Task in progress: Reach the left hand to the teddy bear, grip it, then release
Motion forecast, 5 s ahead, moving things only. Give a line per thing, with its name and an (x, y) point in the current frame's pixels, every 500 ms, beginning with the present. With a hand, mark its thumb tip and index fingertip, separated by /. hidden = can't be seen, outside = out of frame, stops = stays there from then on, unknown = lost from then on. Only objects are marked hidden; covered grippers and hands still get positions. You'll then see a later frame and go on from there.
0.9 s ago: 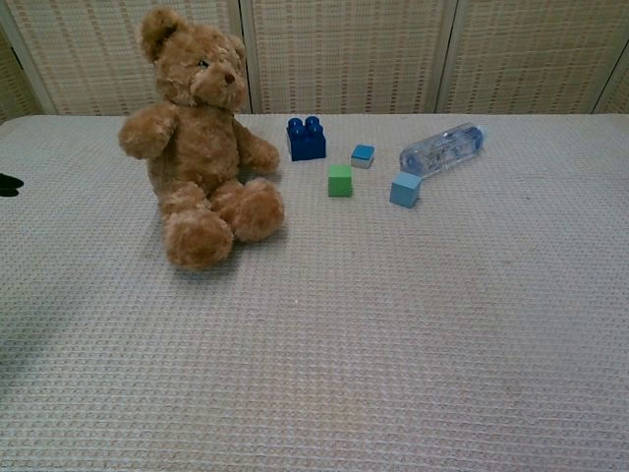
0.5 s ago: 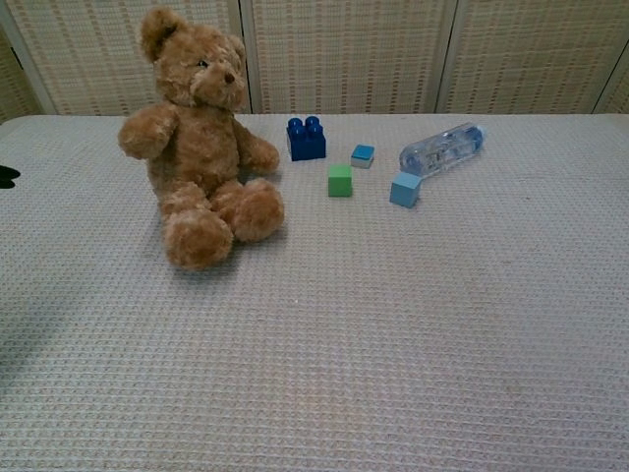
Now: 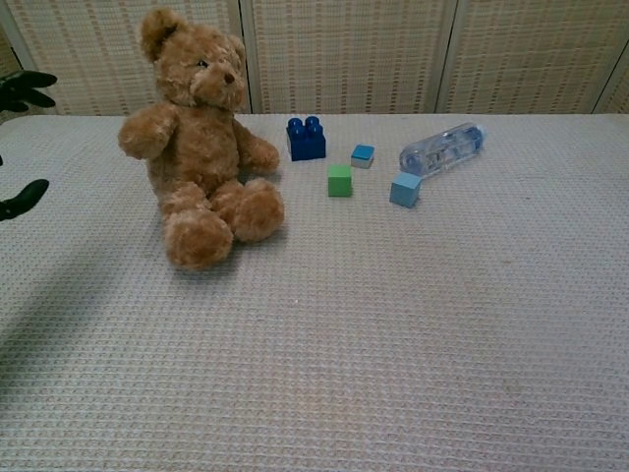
brown teddy bear: (201, 146) (201, 146) (201, 146) (203, 146) (218, 145) (222, 145) (230, 146) stops
left robot hand: (46, 183)/(56, 79) (121, 171)/(126, 87) (144, 170)/(144, 90) (154, 167)/(151, 100) (181, 171)/(167, 103) (193, 164)/(168, 100) (196, 154)/(179, 117) (191, 153)/(180, 121) (189, 155)/(180, 122) (189, 140)/(180, 106) (192, 148)/(184, 117)

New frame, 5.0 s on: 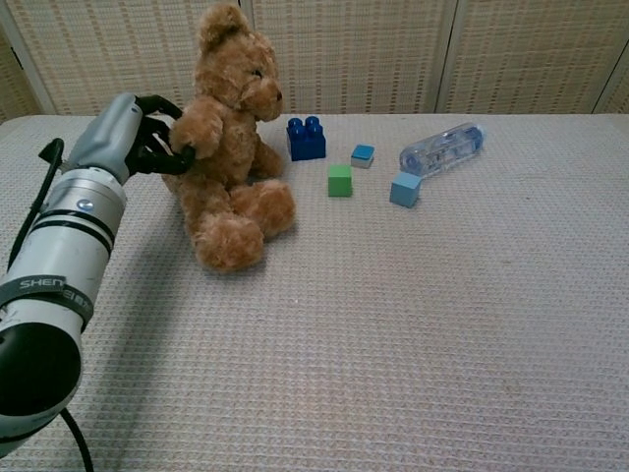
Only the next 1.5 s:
brown teddy bear: (232, 146) (232, 145) (232, 145) (217, 143)
left robot hand: (192, 148)/(184, 117) (189, 136)/(184, 103) (188, 130)/(185, 100) (107, 149)/(119, 59)

